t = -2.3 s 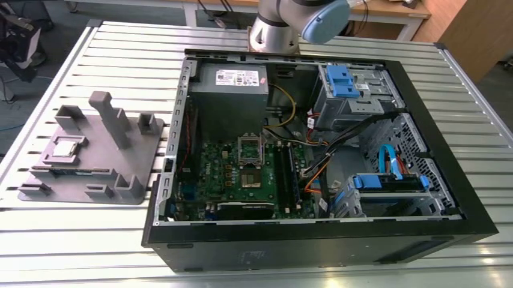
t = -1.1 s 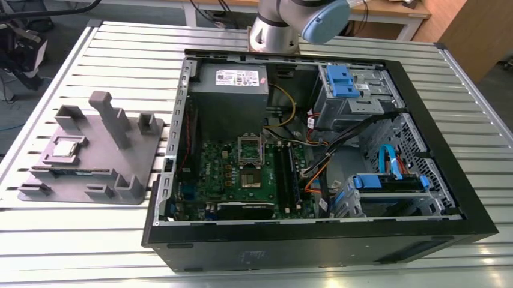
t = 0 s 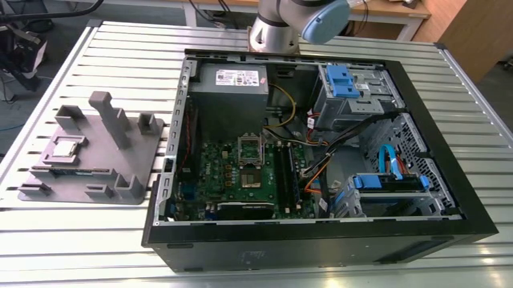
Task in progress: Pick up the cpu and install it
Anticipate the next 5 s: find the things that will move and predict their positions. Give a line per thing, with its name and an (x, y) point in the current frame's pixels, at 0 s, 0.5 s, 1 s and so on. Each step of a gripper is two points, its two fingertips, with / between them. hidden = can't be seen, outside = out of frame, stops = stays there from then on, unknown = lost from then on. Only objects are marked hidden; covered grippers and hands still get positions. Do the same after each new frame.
gripper: (38, 96)/(38, 96) (37, 96)/(36, 96) (37, 97)/(36, 97) (38, 99)/(37, 99) (38, 103)/(38, 103) (38, 104)/(38, 104) (39, 104)/(38, 104) (40, 106)/(40, 106) (42, 108)/(42, 108) stops

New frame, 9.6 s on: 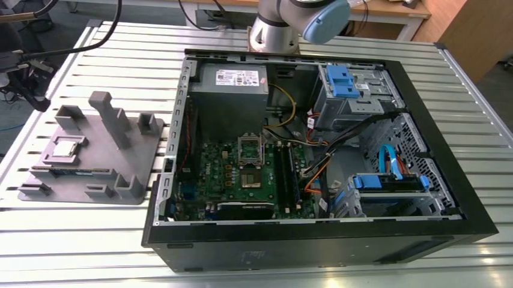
gripper: (48, 117)/(48, 117) (49, 117)/(48, 117) (50, 120)/(49, 120) (50, 122)/(50, 122) (51, 125)/(51, 125) (52, 128)/(52, 128) (53, 130)/(52, 130) (54, 133)/(54, 133) (55, 136)/(55, 136) (56, 139)/(56, 139) (57, 142)/(57, 142)

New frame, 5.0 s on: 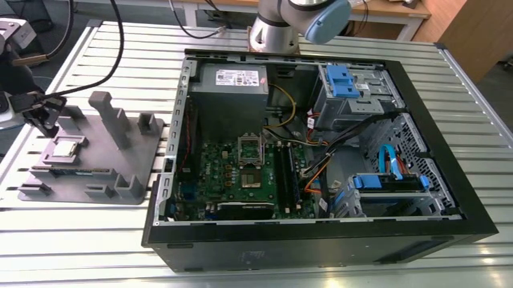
gripper: (57, 142)/(57, 142) (58, 144)/(58, 144) (59, 145)/(59, 145) (59, 145)/(59, 145) (59, 145)/(58, 145) (63, 145)/(55, 145) (68, 145)/(48, 144) (70, 145)/(47, 144) (72, 147)/(49, 146) (74, 150)/(52, 149) (75, 151)/(53, 150)

